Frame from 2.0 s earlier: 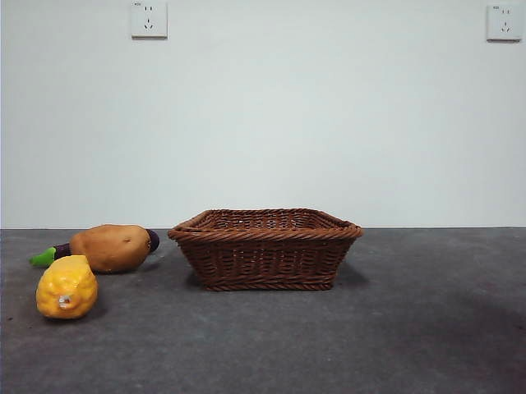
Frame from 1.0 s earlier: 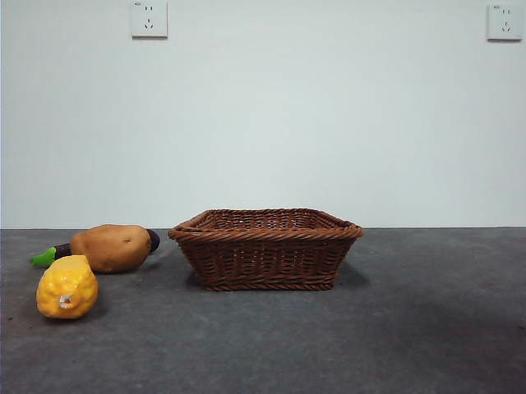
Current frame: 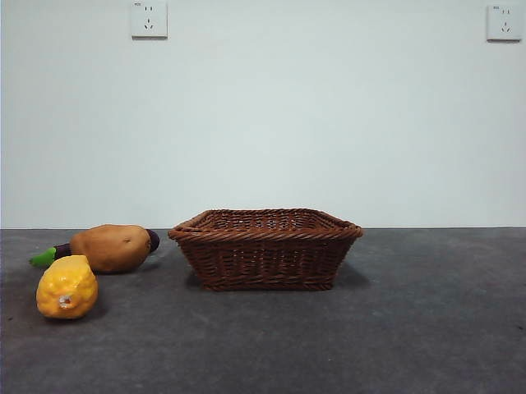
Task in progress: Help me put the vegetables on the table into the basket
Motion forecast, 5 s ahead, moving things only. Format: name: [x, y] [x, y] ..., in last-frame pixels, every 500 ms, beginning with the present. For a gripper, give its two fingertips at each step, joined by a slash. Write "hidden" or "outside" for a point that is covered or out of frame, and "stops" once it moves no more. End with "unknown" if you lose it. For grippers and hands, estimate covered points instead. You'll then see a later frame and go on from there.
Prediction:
brown wicker basket: [265, 249] [265, 249] [265, 249] [265, 249] [265, 249] [265, 249] [271, 246] [311, 206] [386, 113] [384, 141] [376, 142]
left gripper: outside outside outside outside outside outside [31, 16]/[0, 43] [41, 54]/[0, 84] [76, 130]/[0, 163] [113, 251]/[22, 271] [112, 280]/[34, 292]
right gripper: outside outside outside [487, 28]/[524, 62] [344, 134]/[397, 160] [305, 207]/[353, 222] [314, 226]/[336, 230] [342, 187]/[350, 188] [404, 97]/[414, 98] [406, 125]/[416, 126] [397, 124]/[407, 125]

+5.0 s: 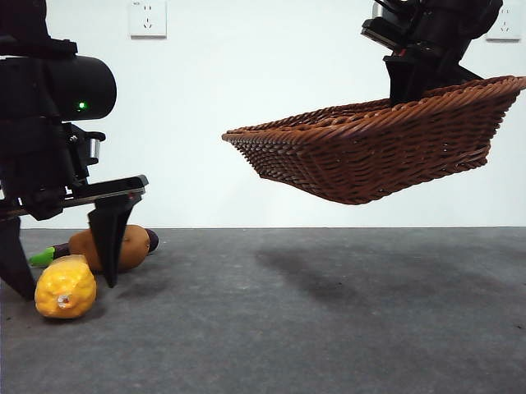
brown wicker basket: [376, 141] [376, 158] [291, 206] [263, 211] [290, 186] [400, 68] [407, 63] [407, 71] [401, 95] [365, 181] [316, 186]
yellow corn cob: [67, 287] [61, 119] [160, 79] [230, 161] hidden hidden hidden hidden hidden hidden hidden
brown potato: [110, 248] [110, 248] [110, 248] [110, 248] [110, 248] [110, 248] [109, 248] [104, 245] [106, 192] [144, 14] [222, 106]
left gripper: [112, 286]/[33, 300] [105, 120]/[50, 122] [209, 76]/[158, 76] [275, 156]/[230, 157] [262, 94]/[202, 132] [117, 134]/[93, 121] [130, 243]/[117, 232] [126, 271]/[117, 250] [131, 244]/[122, 227] outside [288, 164]/[242, 158]
right gripper: [397, 123]/[407, 125] [398, 140]/[408, 142] [326, 176]/[337, 178] [303, 176]/[315, 178] [331, 155]/[342, 158] [448, 50]/[459, 52] [460, 37]/[470, 39] [457, 49]/[467, 51] [446, 72]/[457, 74] [394, 160]/[405, 163] [348, 161]/[358, 164]

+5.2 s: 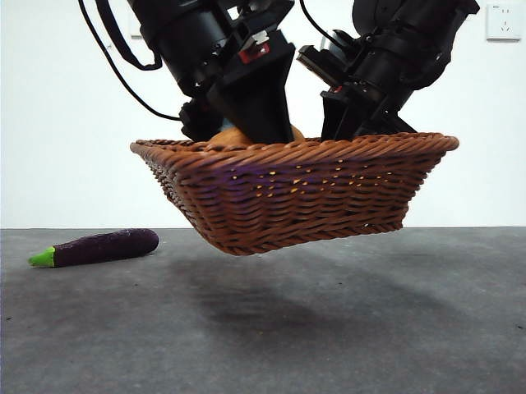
brown wicker basket: [294, 189] [332, 146] [357, 89] [369, 52] [368, 60] [369, 91] [340, 149] [314, 181] [311, 178] [308, 174] [371, 161]
brown potato: [256, 148] [294, 117] hidden hidden [349, 21] [344, 55] [308, 113] [276, 148] [273, 144] [272, 137] [333, 133]
purple eggplant: [96, 248] [96, 248] [96, 248] [96, 248] [97, 248] [97, 180] [154, 78] [223, 117] hidden hidden hidden
left gripper: [288, 164]/[242, 158] [168, 96]/[123, 93] [131, 158]/[94, 153] [131, 233]/[104, 227] [123, 249]/[110, 242] [123, 178]/[108, 173] [181, 75]/[165, 70] [254, 122]/[238, 115] [257, 138]/[244, 131] [256, 139]/[246, 133] outside
right gripper: [327, 162]/[338, 164] [363, 122]/[373, 125] [395, 62]/[406, 64] [415, 22]/[425, 24] [413, 33]/[424, 36] [407, 64]/[417, 66] [370, 121]/[381, 124] [342, 148]/[353, 151] [339, 147]/[350, 150] [336, 146]/[347, 149] [400, 136]/[409, 138]

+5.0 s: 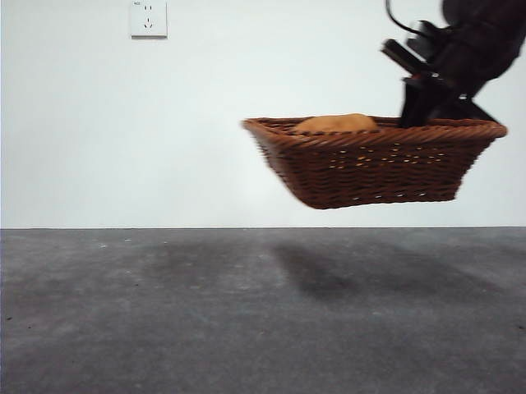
brown wicker basket: [374, 161] [413, 240] [424, 251] [434, 258] stops
brown potato: [335, 133] [377, 220] [390, 230] [402, 235] stops
right gripper: [403, 135]/[412, 138] [437, 214]/[446, 216] [451, 231]/[461, 232] [465, 243]/[475, 244] [484, 128]/[516, 140] outside outside outside outside outside outside

